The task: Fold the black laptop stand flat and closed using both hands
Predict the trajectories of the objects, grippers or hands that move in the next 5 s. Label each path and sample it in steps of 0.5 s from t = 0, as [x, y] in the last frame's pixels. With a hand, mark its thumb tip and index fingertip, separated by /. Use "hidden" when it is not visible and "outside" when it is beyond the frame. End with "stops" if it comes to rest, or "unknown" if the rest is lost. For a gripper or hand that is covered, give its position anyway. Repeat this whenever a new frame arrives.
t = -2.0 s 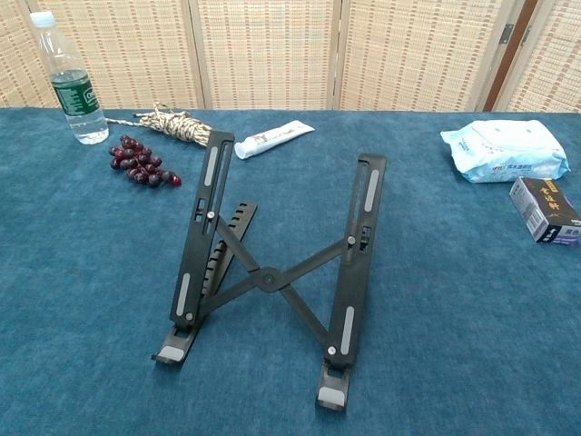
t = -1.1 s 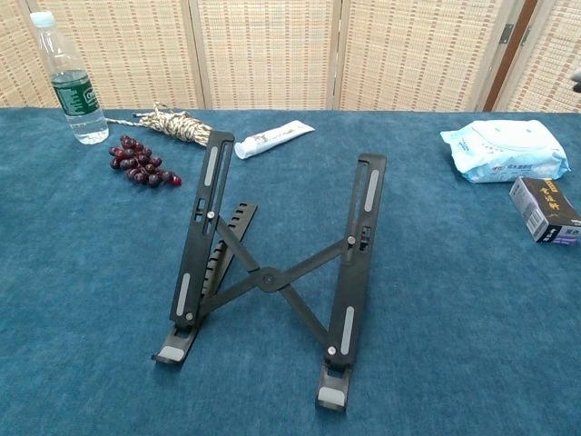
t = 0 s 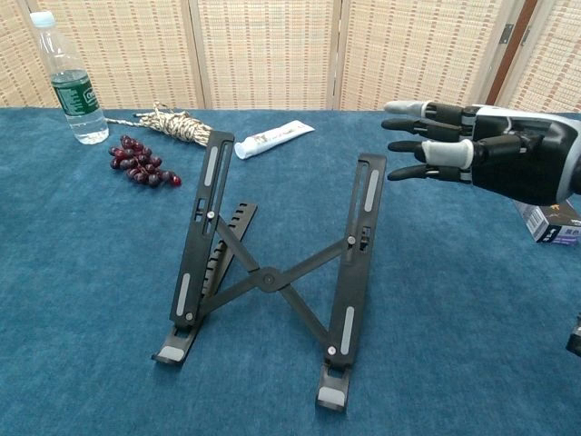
black laptop stand: [271, 267] [271, 267] [257, 276] [247, 290] [241, 301] stops
right robot hand: [416, 153]/[385, 107] [379, 176]/[345, 131] [397, 187]/[320, 117] [412, 220]/[293, 119] [430, 262]/[281, 133] [435, 260]/[293, 128] [422, 300]/[306, 167] [413, 328]/[314, 203] [407, 339]/[322, 228] [396, 354]/[316, 249] [410, 330]/[326, 225]

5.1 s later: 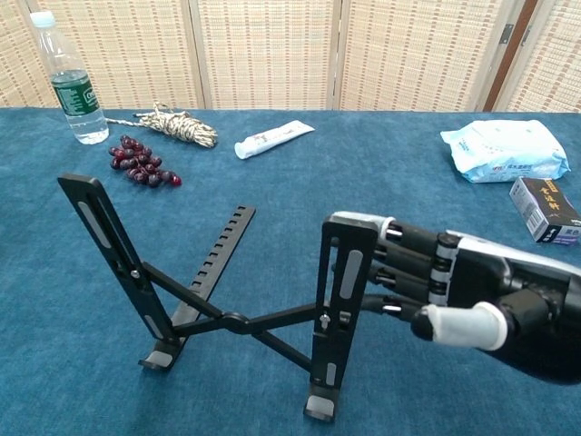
left robot hand: outside [8, 265]/[60, 192] [44, 310]/[104, 259] [66, 327]/[125, 281] [87, 341]/[151, 290] [94, 350]/[159, 299] [93, 362]/[159, 310] [83, 355]/[148, 301] [51, 300]/[98, 243] [8, 258]/[60, 192] [0, 257]/[56, 195]
right robot hand: [414, 323]/[329, 219] [481, 155]/[391, 70] [509, 86]/[413, 17] [518, 100]/[425, 31] [516, 107]/[428, 39] [518, 110]/[430, 42] [522, 115]/[433, 45] [516, 136]/[425, 59] [469, 233]/[374, 124] [407, 305]/[310, 188] [364, 242]/[313, 150]

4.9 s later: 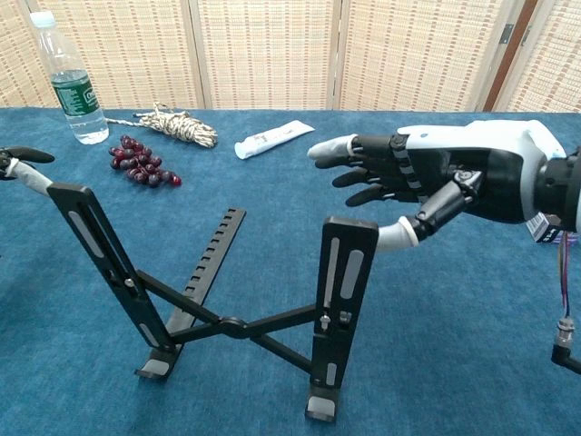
black laptop stand: [237, 306] [237, 306] [237, 306] [232, 297] [245, 288] [254, 298] [254, 298] [254, 298] [251, 296] [228, 295] [220, 295]
left robot hand: [0, 256]/[57, 194] [0, 258]/[51, 197] [0, 259]/[54, 198] [0, 257]/[48, 197] [5, 256]/[57, 198] [14, 255]/[72, 200] [17, 256]/[75, 201] [12, 260]/[70, 203] [14, 262]/[72, 206] [29, 257]/[84, 203] [57, 263]/[115, 189]
right robot hand: [359, 244]/[309, 154] [384, 234]/[330, 138] [434, 286]/[325, 174] [332, 257]/[270, 161] [355, 196]/[321, 106] [405, 200]/[359, 104] [406, 244]/[344, 160] [375, 251]/[318, 173] [351, 247]/[300, 171] [313, 235]/[271, 159] [302, 237]/[254, 159]

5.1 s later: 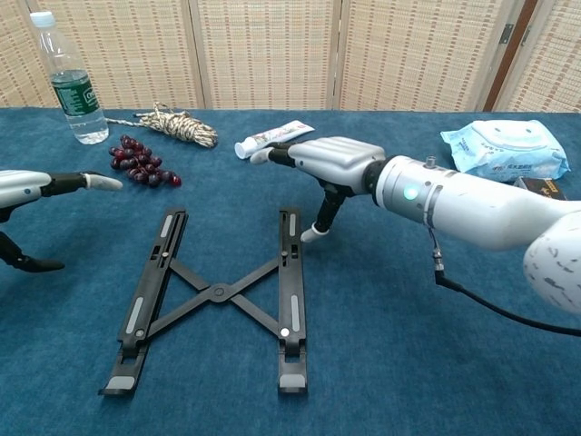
black laptop stand: [219, 295] [219, 295] [219, 295] [216, 294] [210, 293] [206, 290] [204, 290] [202, 291] [201, 297] [200, 302] [200, 302]
left robot hand: [64, 265]/[122, 185] [102, 261]/[153, 185] [127, 259]/[171, 187] [138, 260]/[177, 188] [140, 261]/[178, 190] [147, 259]/[184, 193] [154, 260]/[194, 197] [160, 263]/[203, 201] [151, 254]/[191, 187] [128, 238]/[163, 163] [89, 219]/[116, 141]
right robot hand: [301, 238]/[251, 160] [310, 267]/[233, 183] [313, 295]/[227, 214] [304, 302]/[218, 219] [295, 300]/[212, 216] [285, 299]/[203, 215] [272, 296]/[190, 210] [258, 290]/[176, 202] [258, 288]/[173, 202] [265, 289]/[170, 205] [280, 298]/[163, 247]

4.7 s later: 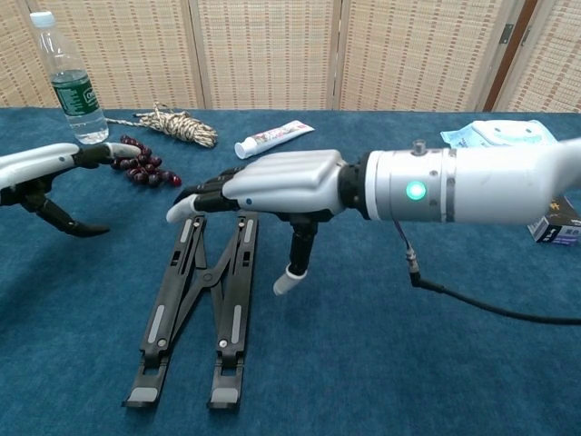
black laptop stand: [200, 302] [200, 302] [200, 302] [200, 302] [197, 301] [211, 303] [232, 302] [242, 300] stops
left robot hand: [109, 229]/[141, 152] [76, 213]/[99, 134] [62, 207]/[82, 129] [56, 205]/[75, 127] [56, 206]/[76, 126] [64, 209]/[84, 131] [70, 212]/[91, 135] [71, 212]/[92, 134] [53, 209]/[78, 128] outside outside
right robot hand: [276, 291]/[168, 218] [282, 302]/[160, 266] [267, 306]/[152, 282] [254, 307]/[141, 288] [244, 305]/[138, 282] [260, 307]/[164, 286] [269, 300]/[198, 288] [273, 290]/[196, 270] [336, 247]/[252, 204] outside outside

